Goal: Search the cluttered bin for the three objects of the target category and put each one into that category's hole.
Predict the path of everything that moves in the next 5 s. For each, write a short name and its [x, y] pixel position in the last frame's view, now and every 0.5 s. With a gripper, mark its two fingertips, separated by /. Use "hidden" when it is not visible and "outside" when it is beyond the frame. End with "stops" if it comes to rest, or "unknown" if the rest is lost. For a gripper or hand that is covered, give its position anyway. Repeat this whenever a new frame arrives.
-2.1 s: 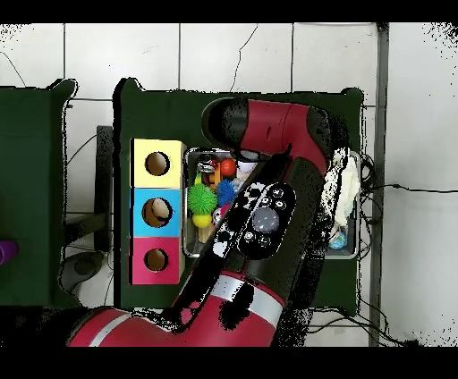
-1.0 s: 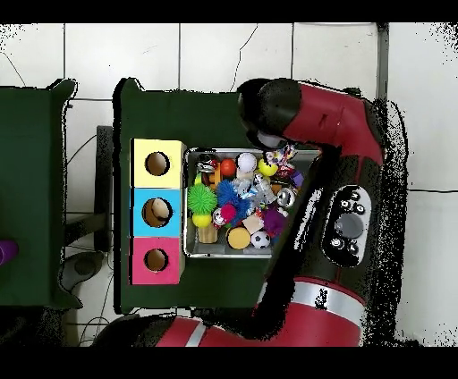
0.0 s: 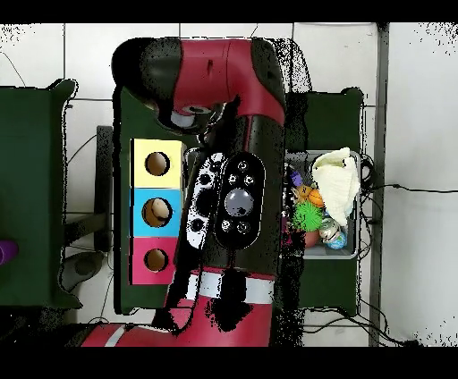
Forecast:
gripper: [224, 123]/[224, 123] [216, 112]/[216, 112] [200, 112]/[200, 112] [186, 118]/[186, 118] [184, 120]/[184, 120] [177, 120]/[177, 120] [165, 126]/[165, 126] [166, 132]/[166, 132] [171, 132]/[171, 132] [175, 136]/[175, 136] [175, 136]/[175, 136]

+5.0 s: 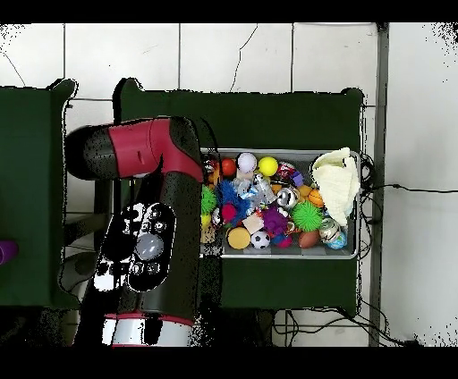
gripper: [176, 136]/[176, 136] [176, 137]/[176, 137] [169, 149]/[169, 149] [164, 162]/[164, 162] [162, 165]/[162, 165] [158, 162]/[158, 162] [157, 159]/[157, 159] [157, 161]/[157, 161] [159, 152]/[159, 152] [163, 146]/[163, 146] [163, 145]/[163, 145]

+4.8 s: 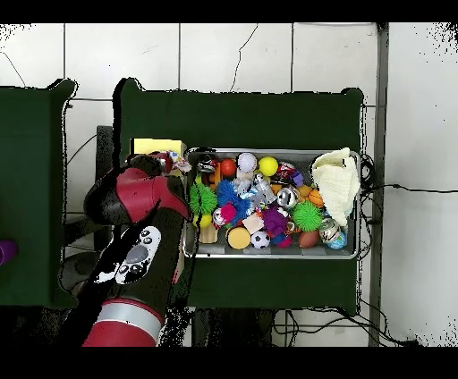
gripper: [163, 145]/[163, 145] [163, 145]/[163, 145] [163, 146]/[164, 146] [163, 146]/[164, 146] [163, 146]/[164, 146] [163, 146]/[164, 146] [163, 147]/[164, 147] [162, 151]/[166, 151] [161, 152]/[167, 152] stops

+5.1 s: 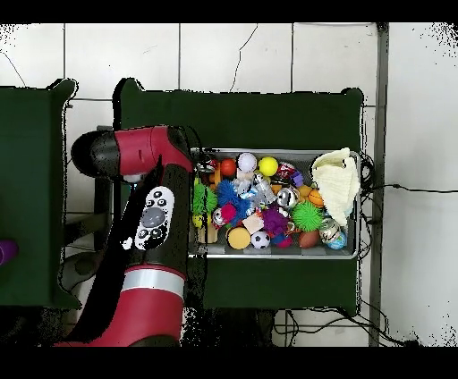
multicolored polka-dot cloth: hidden hidden hidden hidden hidden hidden [169, 162] [169, 162] [169, 162] [172, 164] [177, 167]
gripper: [161, 155]/[167, 155] [160, 155]/[166, 155] [159, 153]/[164, 153] [163, 133]/[174, 134] [160, 118]/[176, 119] [161, 116]/[177, 117] [179, 108]/[195, 110] [194, 104]/[210, 107] [194, 106]/[211, 108] [193, 120]/[210, 122] [199, 132]/[216, 135]

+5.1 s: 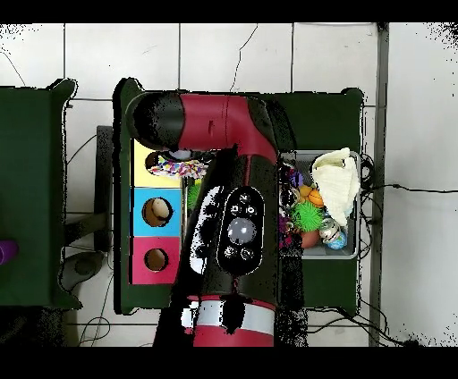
gripper: [200, 132]/[216, 135] [196, 131]/[212, 134] [192, 136]/[208, 140] [188, 139]/[204, 142] [186, 153]/[202, 157] [183, 159]/[199, 163] [177, 154]/[193, 158] [178, 147]/[193, 150] [180, 153]/[195, 157] stops

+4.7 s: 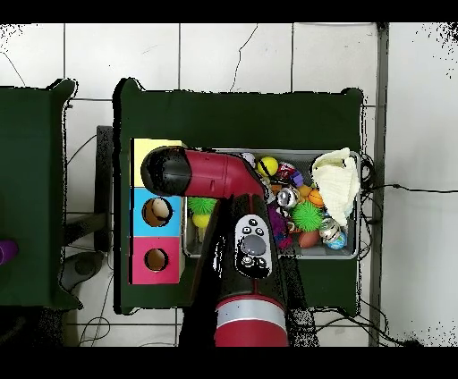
gripper: [179, 154]/[194, 158] [184, 156]/[188, 157] [186, 156]/[186, 156] [182, 155]/[182, 155] [160, 156]/[160, 156] [145, 140]/[145, 140] [161, 121]/[161, 121] [174, 132]/[174, 132] [175, 148]/[175, 148] [167, 157]/[167, 157] [160, 158]/[160, 158]

